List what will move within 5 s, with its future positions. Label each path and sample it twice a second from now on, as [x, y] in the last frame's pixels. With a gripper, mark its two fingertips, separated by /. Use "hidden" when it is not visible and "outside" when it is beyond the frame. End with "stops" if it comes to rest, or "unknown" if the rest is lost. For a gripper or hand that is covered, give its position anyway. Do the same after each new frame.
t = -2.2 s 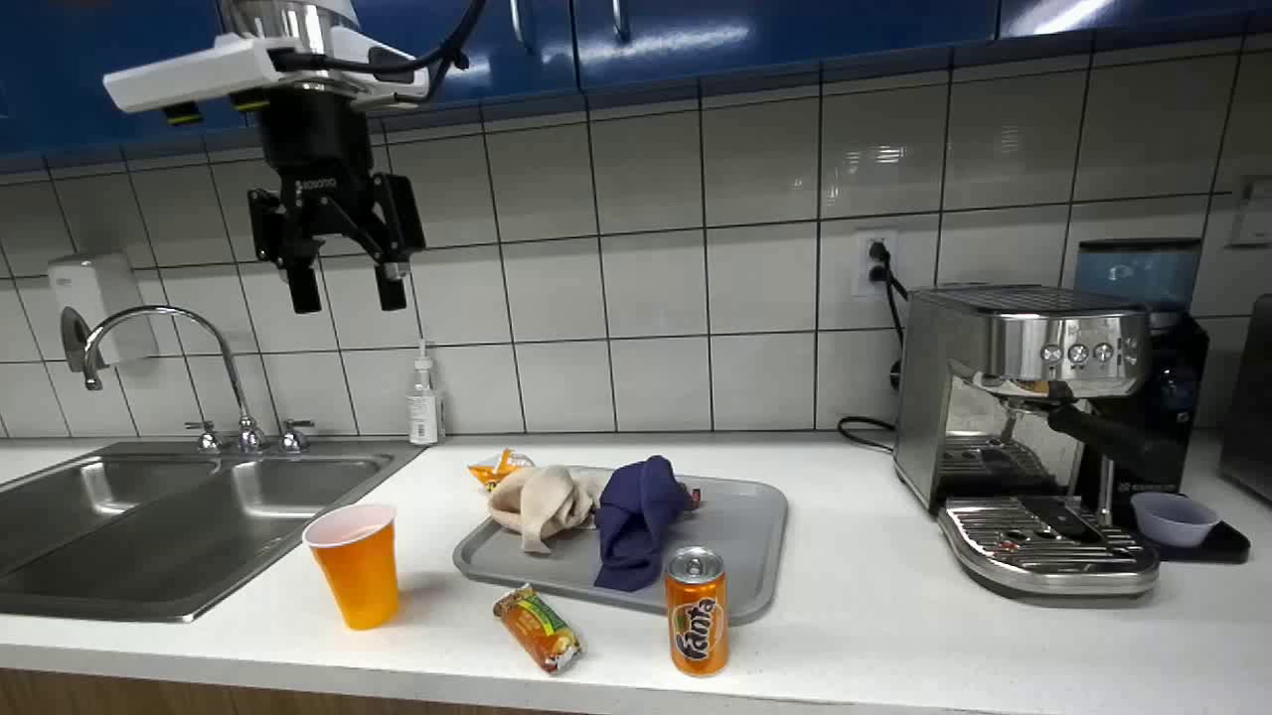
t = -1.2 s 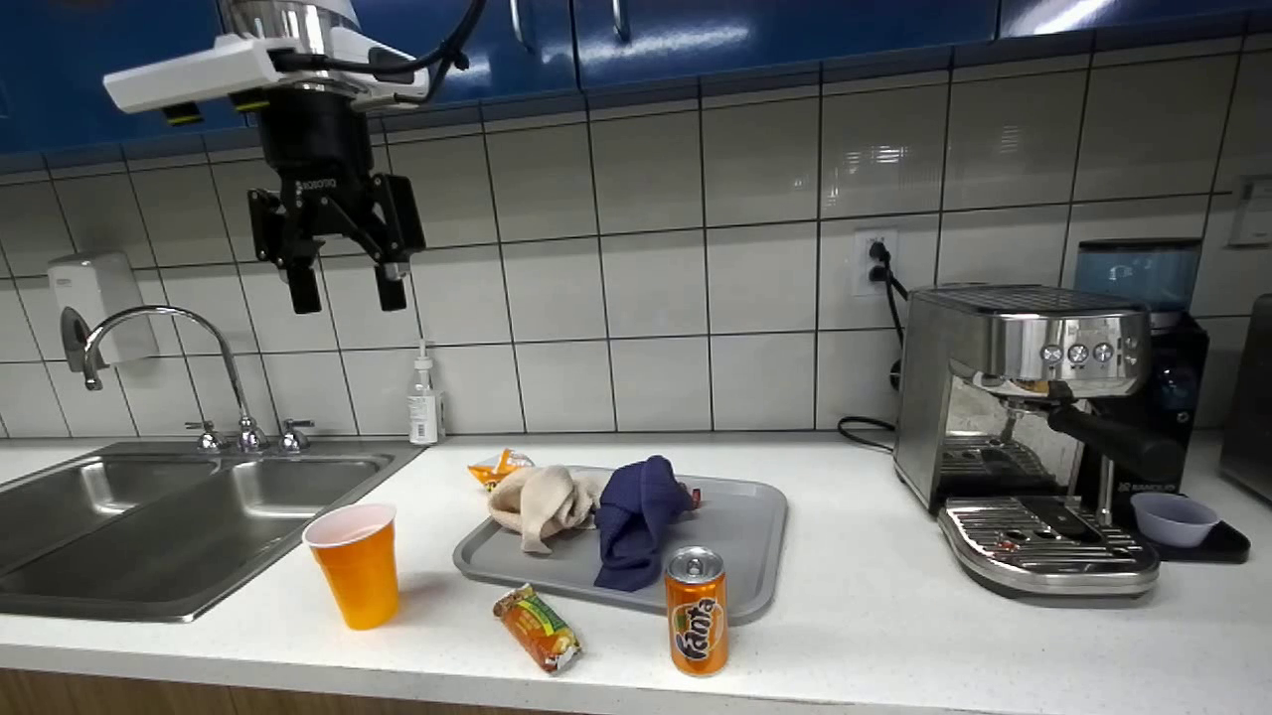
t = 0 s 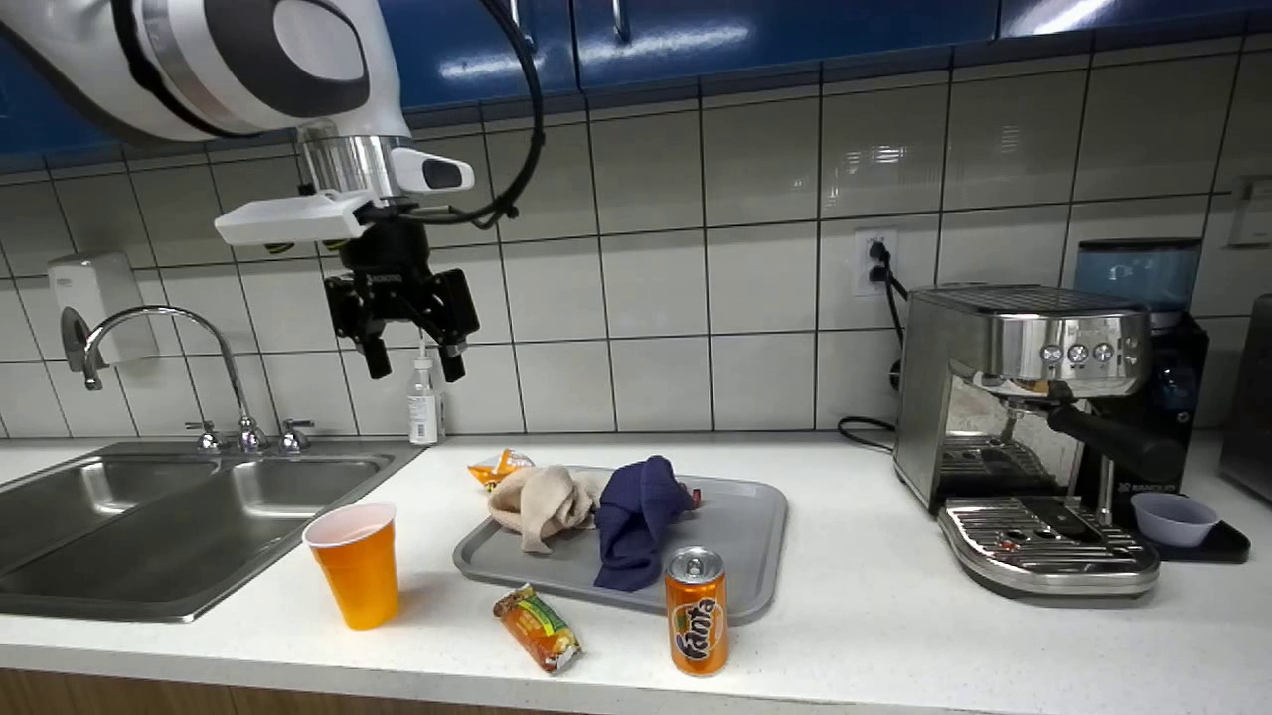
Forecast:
gripper: [456, 377]/[384, 377] [482, 408]/[413, 405] [499, 428]/[433, 424] [515, 443]/[451, 439] [530, 456]/[469, 452] [544, 466]/[485, 463] [549, 472]/[492, 469] [553, 478]/[498, 476] [559, 485]/[505, 482] [557, 491]/[524, 490] [547, 492]/[543, 492]

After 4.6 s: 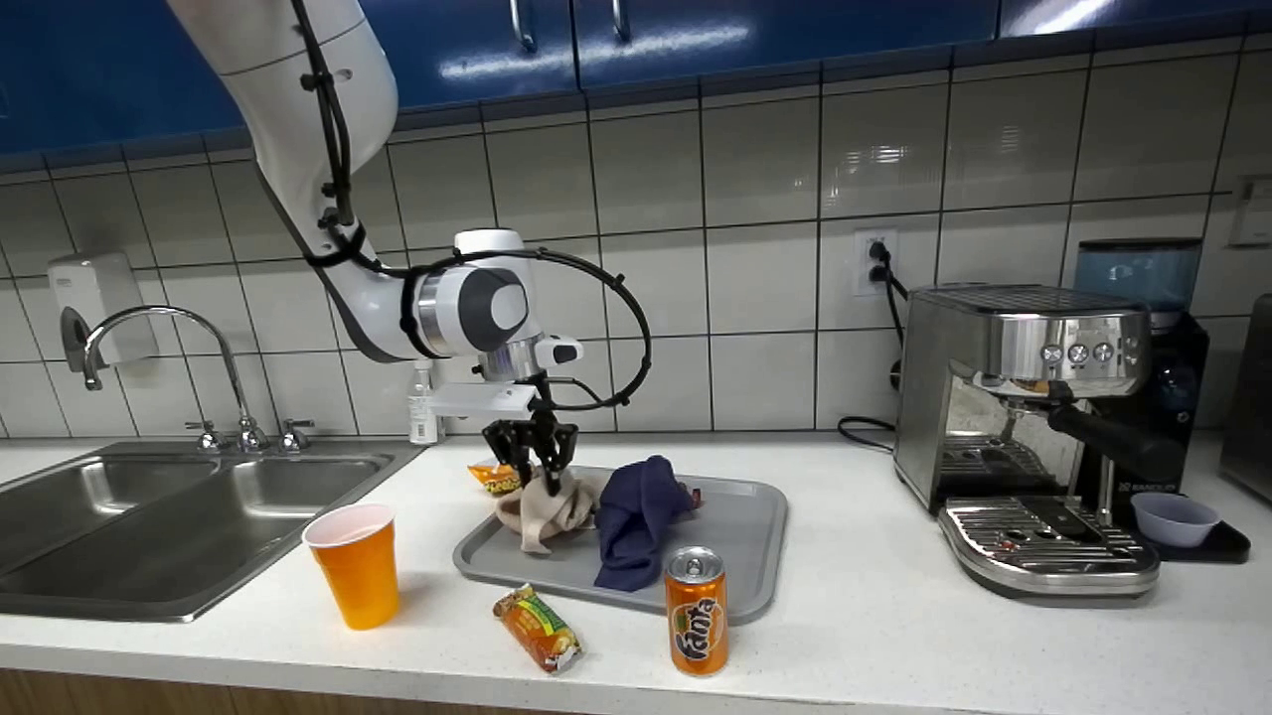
beige cloth: [547, 506] [548, 505] [545, 496] [522, 485] [489, 477] [461, 475] [428, 476] [396, 473] [354, 481] [345, 486] [344, 492]
orange and white chip bag: [503, 477] [503, 477] [501, 475] [501, 475] hidden [493, 471] [488, 472] [480, 475] stops
gripper: [555, 492]/[529, 491] [547, 491]/[542, 490] [538, 469]/[534, 468] [504, 442]/[500, 442] [466, 425]/[462, 425] [439, 415]/[434, 415] [409, 413]/[405, 414] [374, 415]/[369, 415] [336, 415]/[331, 416] [327, 417]/[322, 417] [346, 428]/[341, 428]

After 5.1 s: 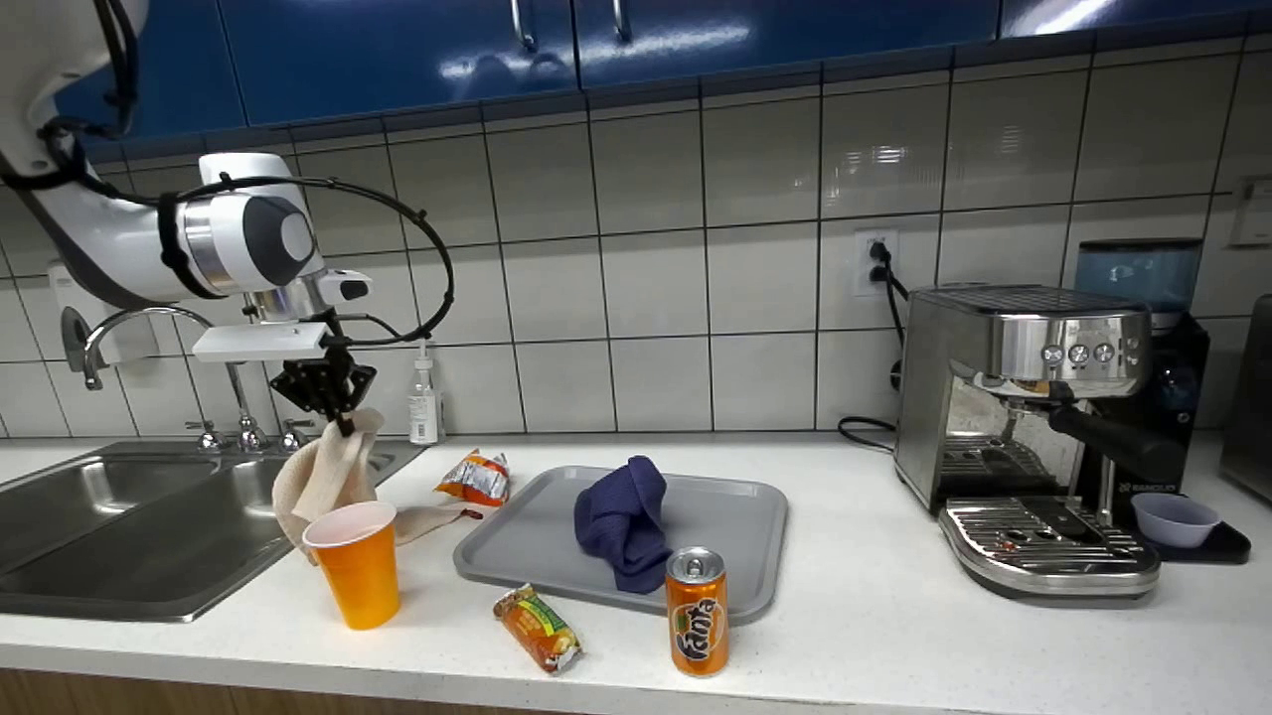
gripper: [348, 432]/[343, 432] [367, 432]/[331, 435] [391, 421]/[331, 425] [425, 409]/[367, 415] [469, 404]/[411, 411] [516, 410]/[459, 415] [552, 417]/[496, 420] [589, 430]/[532, 432] [613, 456]/[555, 454] [628, 467]/[571, 464] [641, 476]/[585, 473]

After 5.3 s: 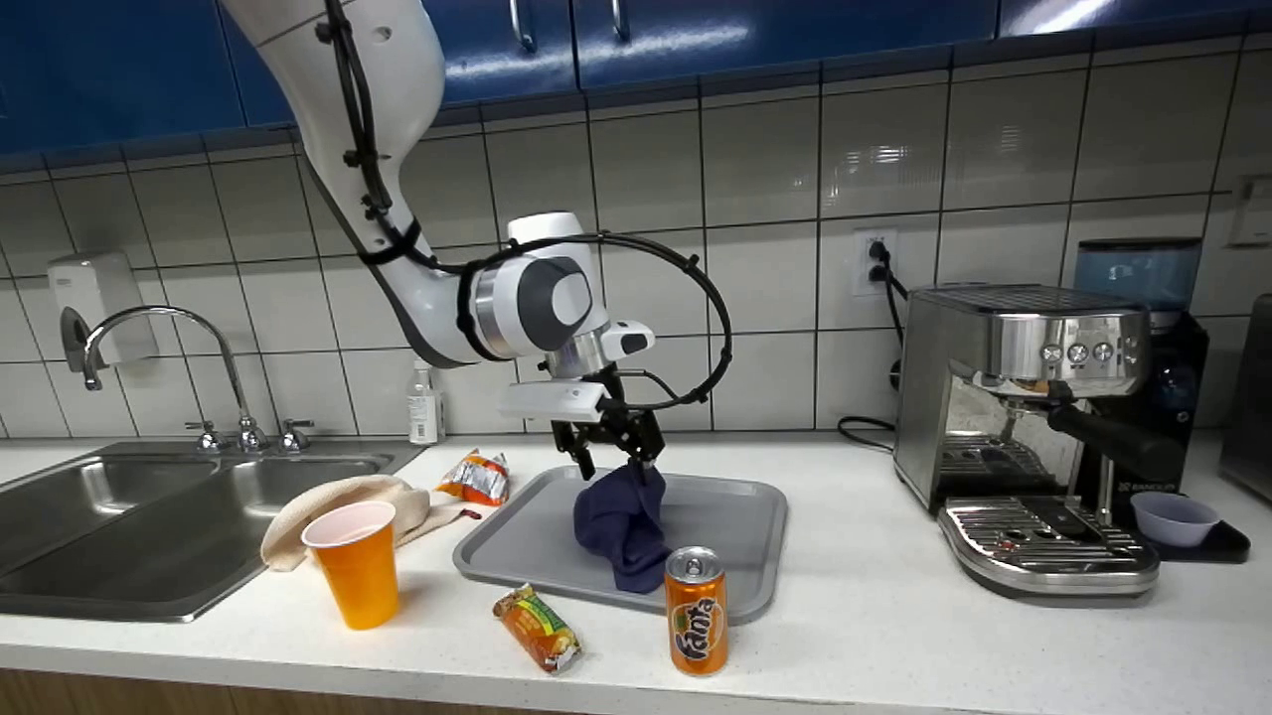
navy blue cloth: [622, 524] [622, 526] [622, 529] [628, 527] [647, 516] [670, 507] [699, 503] [727, 498] [754, 491] [780, 484] [794, 472]
gripper: [647, 482]/[591, 480] [654, 491]/[599, 489] [645, 500]/[615, 499] [638, 499]/[632, 498] [659, 476]/[653, 476] [685, 461]/[679, 461] [718, 455]/[712, 455] [756, 445]/[750, 444] [788, 431]/[781, 431] [808, 416]/[801, 416] [819, 400]/[813, 400]

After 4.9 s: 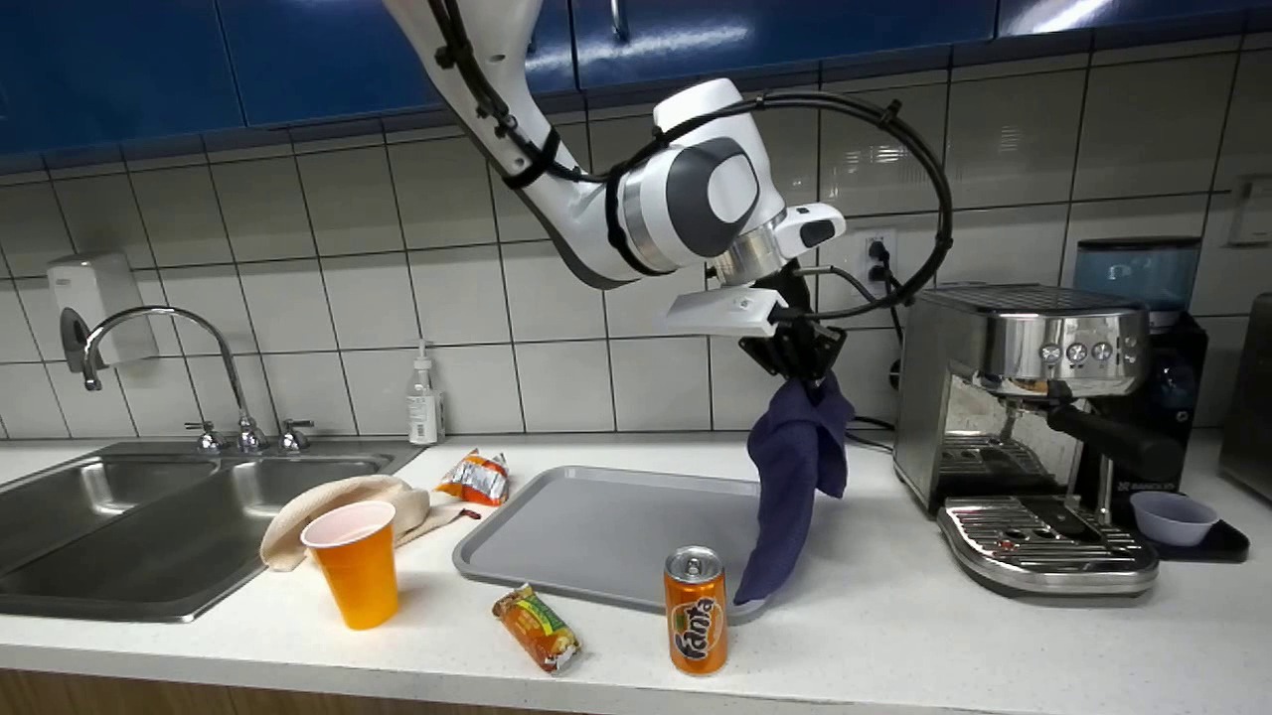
navy blue cloth: [793, 475] [800, 456] [813, 449] [819, 470] [823, 494] [824, 521] [839, 563] [853, 568] stops
gripper: [818, 403]/[812, 402] [823, 380]/[816, 380] [830, 365]/[823, 365] [835, 374]/[829, 374] [846, 409]/[839, 409] [846, 445]/[839, 444] [862, 446]/[825, 440] [863, 433]/[799, 424] [829, 429]/[767, 420] [805, 439]/[743, 426] [780, 466]/[718, 447]

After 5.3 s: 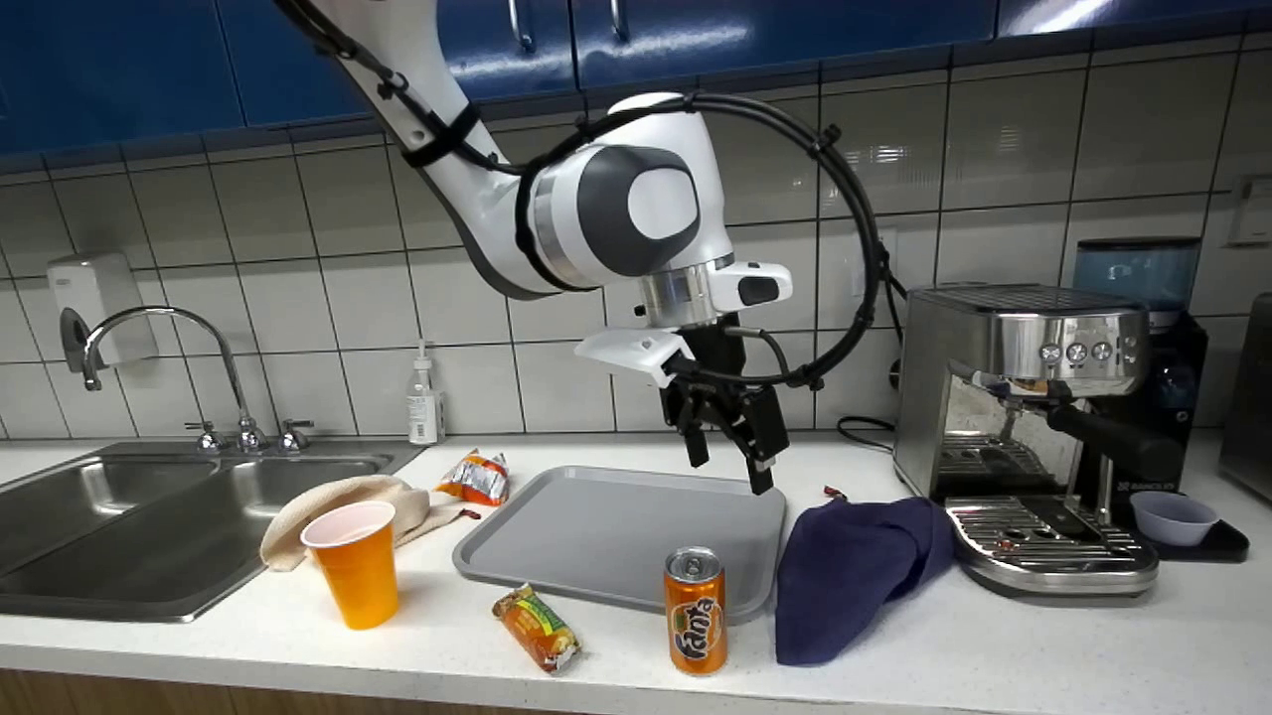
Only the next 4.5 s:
gripper: [764, 490]/[702, 468] [746, 527]/[683, 501] [734, 550]/[672, 521] [725, 568]/[662, 537] [723, 578]/[660, 547] [722, 595]/[659, 562] [723, 599]/[661, 568] [731, 598]/[669, 568] [721, 598]/[679, 578] [717, 586]/[675, 566]

